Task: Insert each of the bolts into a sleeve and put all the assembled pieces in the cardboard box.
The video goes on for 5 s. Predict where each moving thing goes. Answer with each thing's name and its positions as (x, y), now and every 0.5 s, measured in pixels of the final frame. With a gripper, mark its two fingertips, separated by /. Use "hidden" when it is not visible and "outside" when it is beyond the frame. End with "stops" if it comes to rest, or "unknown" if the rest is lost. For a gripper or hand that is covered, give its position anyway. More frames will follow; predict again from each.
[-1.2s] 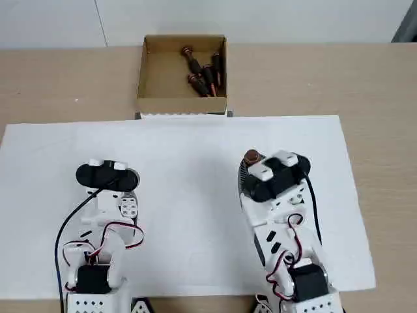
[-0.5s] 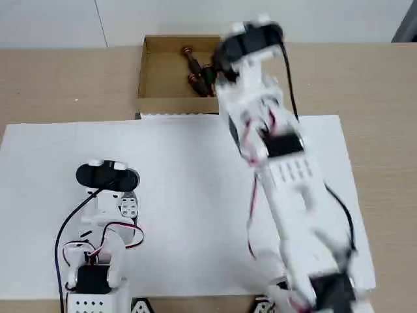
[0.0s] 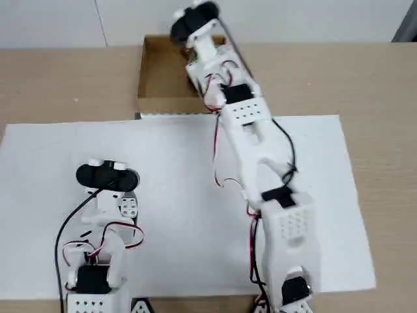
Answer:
right gripper: (193, 60)/(204, 54) (180, 68)/(191, 61) (178, 66)/(194, 56) (181, 59)/(199, 49) (225, 48)/(244, 41) (294, 37)/(316, 32) (310, 68)/(330, 65) (312, 110)/(330, 107) (314, 151)/(330, 150) (296, 183)/(307, 181) (285, 191)/(294, 189)

